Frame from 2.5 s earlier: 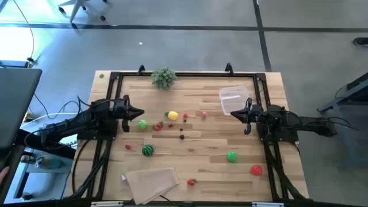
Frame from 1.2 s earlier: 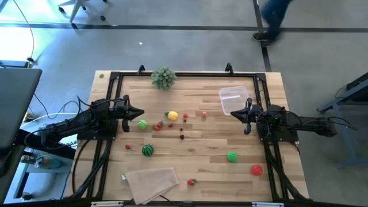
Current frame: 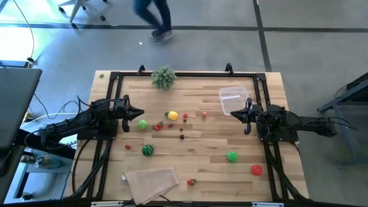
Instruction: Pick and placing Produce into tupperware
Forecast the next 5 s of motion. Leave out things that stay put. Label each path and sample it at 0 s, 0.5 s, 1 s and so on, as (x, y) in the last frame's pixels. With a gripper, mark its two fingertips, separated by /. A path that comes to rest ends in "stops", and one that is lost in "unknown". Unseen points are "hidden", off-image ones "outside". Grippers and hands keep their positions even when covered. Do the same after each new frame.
robot's left gripper: (144, 112)/(144, 112) (144, 112)/(144, 112) (144, 112)/(144, 112) (144, 112)/(144, 112) (144, 112)/(144, 112) (144, 112)/(144, 112) (142, 107)/(142, 108) (135, 102)/(135, 102) (141, 90)/(141, 90) (160, 96)/(160, 96) (159, 101)/(159, 101)
robot's right gripper: (230, 113)/(230, 113) (230, 113)/(230, 113) (230, 113)/(230, 113) (230, 113)/(230, 113) (230, 113)/(230, 113) (230, 113)/(230, 113) (234, 108)/(234, 108) (245, 91)/(245, 91) (233, 84)/(233, 84) (230, 97)/(230, 97) (224, 112)/(224, 112)

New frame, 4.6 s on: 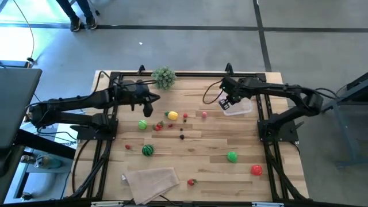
clear plastic container: (235, 100) (232, 105) (226, 119) (219, 129) (212, 133) (205, 137) (201, 136) (199, 133) stops
robot's left gripper: (160, 97)/(160, 98) (158, 101)/(159, 101) (158, 101)/(158, 102) (157, 102)/(158, 103) (158, 103)/(158, 104) (157, 104)/(157, 104) (157, 104)/(157, 104) (157, 104)/(157, 104) (156, 104)/(157, 104) (156, 105)/(157, 106) (152, 104)/(153, 105)
robot's right gripper: (230, 101)/(230, 101) (222, 117)/(222, 117) (220, 136)/(220, 136) (212, 144)/(212, 144) (200, 148)/(200, 148) (189, 143)/(189, 143) (186, 135)/(186, 135) (184, 130)/(184, 130) (187, 129)/(187, 129) (203, 115)/(203, 115) (224, 116)/(224, 116)

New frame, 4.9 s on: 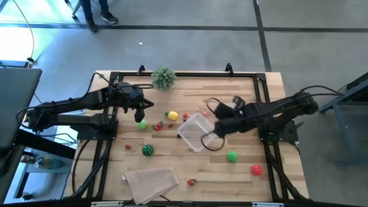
robot's left gripper: (154, 104)/(154, 105) (148, 104)/(149, 105) (147, 105)/(147, 106) (145, 111)/(145, 111) (144, 117)/(144, 118) stops
robot's right gripper: (220, 114)/(220, 114) (232, 131)/(232, 131) (244, 135)/(244, 135) (228, 128)/(228, 128) (228, 126)/(228, 126) (228, 129)/(228, 129) (223, 137)/(223, 137) (227, 135)/(227, 135) (238, 152)/(238, 152) (234, 153)/(237, 151) (233, 155)/(238, 153)

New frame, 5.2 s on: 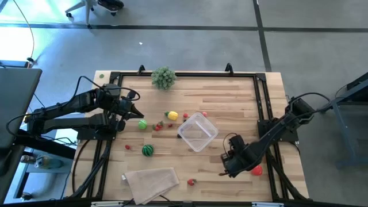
robot's right gripper: (234, 154)/(239, 152) (230, 156)/(239, 153) (226, 158)/(237, 154) (226, 159)/(236, 155) (225, 157)/(236, 154) (225, 157)/(236, 154) (227, 157)/(234, 154) (225, 157)/(232, 154) (211, 144)/(218, 139) (195, 123)/(201, 117) (194, 129)/(199, 124)

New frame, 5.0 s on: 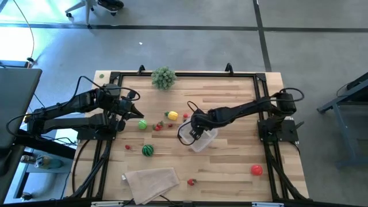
robot's right gripper: (194, 129)/(199, 124) (196, 130)/(200, 124) (195, 134)/(196, 126) (196, 135)/(195, 127) (197, 135)/(196, 126) (195, 135)/(195, 126) (196, 133)/(197, 124) (220, 139)/(228, 134) (243, 155)/(253, 154) (252, 168)/(262, 167) (253, 170)/(263, 169)

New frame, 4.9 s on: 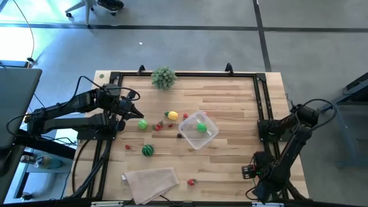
red toy tomato: hidden hidden hidden (256, 170) (256, 170) (254, 171) (247, 167) (237, 161) (228, 155) (223, 153) (222, 154)
robot's right gripper: (253, 170)/(263, 169) (253, 170)/(264, 169) (253, 172)/(263, 170) (255, 173)/(263, 168) (254, 173)/(262, 168) (253, 174)/(261, 169) (243, 170)/(252, 165) (226, 159)/(233, 153) (221, 155)/(228, 149) stops

